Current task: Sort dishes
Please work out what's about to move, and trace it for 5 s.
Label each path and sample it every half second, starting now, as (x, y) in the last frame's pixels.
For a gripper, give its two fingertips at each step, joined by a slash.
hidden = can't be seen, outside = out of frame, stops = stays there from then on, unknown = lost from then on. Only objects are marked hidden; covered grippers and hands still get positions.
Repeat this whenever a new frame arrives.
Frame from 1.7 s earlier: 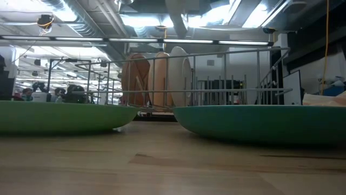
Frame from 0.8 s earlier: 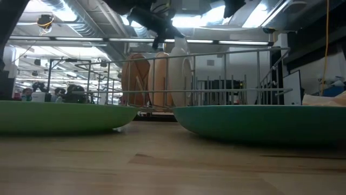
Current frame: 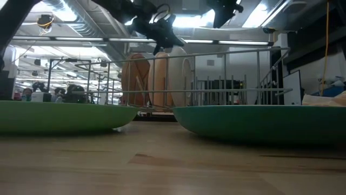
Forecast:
plain white plate: (175, 63) (169, 69) (164, 74) (159, 79) stops
robot's left gripper: (183, 45)/(183, 45) (183, 56)/(183, 56) (183, 61)/(184, 60) (184, 64)/(185, 62) (184, 60)/(187, 56) (184, 57)/(187, 53) (180, 47)/(183, 43) (185, 31)/(188, 26) (178, 20)/(180, 15) (168, 47)/(169, 48) (164, 63)/(164, 65)

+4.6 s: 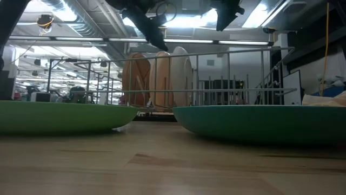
brown divided plate: (136, 80) (131, 80) (125, 79) (120, 79) (116, 80) (112, 81) stops
robot's left gripper: (167, 49)/(168, 51) (163, 65)/(164, 67) (164, 65)/(164, 67) (160, 70)/(161, 72) (156, 70)/(158, 72) (155, 70)/(158, 71) (155, 56)/(159, 56) (146, 38)/(148, 35) (124, 24)/(125, 15) (185, 23)/(183, 17) (191, 78)/(183, 79)
robot's right gripper: (218, 30)/(221, 30) (218, 30)/(221, 30) (217, 30)/(220, 30) (217, 30)/(220, 30) (217, 30)/(220, 30) (218, 30)/(221, 30) (218, 30)/(221, 30) (217, 30)/(220, 30) (209, 24)/(211, 27) (215, 12)/(214, 17) outside

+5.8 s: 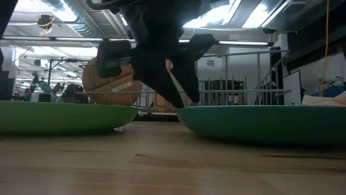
white ceramic plate with logo: hidden hidden hidden hidden hidden hidden hidden (287, 88) (276, 75) (264, 64) (261, 62)
teal plate: (270, 125) (272, 125) (272, 125) (272, 125) (272, 124) (271, 124) (276, 124) (280, 125) (277, 125) (273, 125) (272, 125)
robot's left gripper: (194, 103)/(180, 109) (207, 94)/(195, 101) (206, 95)/(193, 103) (207, 95)/(192, 103) (206, 95)/(190, 103) (215, 113)/(199, 122) (214, 115)/(213, 116) (245, 72)/(245, 72) (253, 37)/(253, 37) (260, 7)/(261, 6) (262, 5)/(262, 4)

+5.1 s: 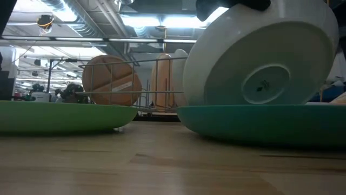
white ceramic plate with logo: (261, 62) (261, 62) (258, 63) (258, 64) (258, 65) (262, 63) (269, 52) (251, 37) (270, 40) (275, 37) (271, 34)
robot's left gripper: (262, 4)/(263, 3) (261, 3)/(261, 3) (256, 6)/(256, 6) (252, 9)/(253, 8) (247, 13)/(247, 13) (248, 13)/(248, 12) (240, 22)/(239, 12) (239, 25)/(239, 3) (239, 16)/(239, 8) (242, 12)/(241, 6) (243, 11)/(243, 5)
robot's right gripper: outside outside outside (314, 2)/(296, 13) (308, 7)/(290, 17) (301, 10)/(297, 12) outside outside outside outside outside

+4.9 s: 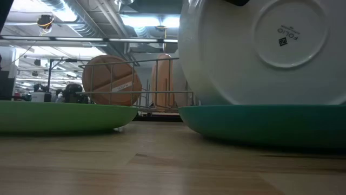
white ceramic plate with logo: (276, 37) (252, 19) (268, 2) (217, 8) (197, 43) (188, 72) (186, 74) (184, 77) (183, 80) (182, 80) hidden
robot's left gripper: (242, 12)/(242, 7) outside outside outside (195, 32)/(196, 30) (190, 56)/(192, 54) (190, 59)/(192, 57) (193, 65)/(195, 64) (191, 71)/(194, 69) (194, 62)/(196, 59) (192, 56)/(194, 54)

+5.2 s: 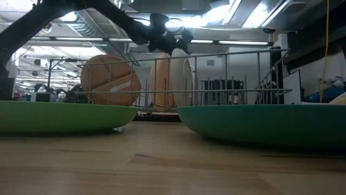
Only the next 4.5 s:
robot's left gripper: (189, 55)/(191, 53) (190, 45)/(192, 43) (202, 2)/outside outside outside outside outside (2, 99)/outside (2, 137)/outside outside

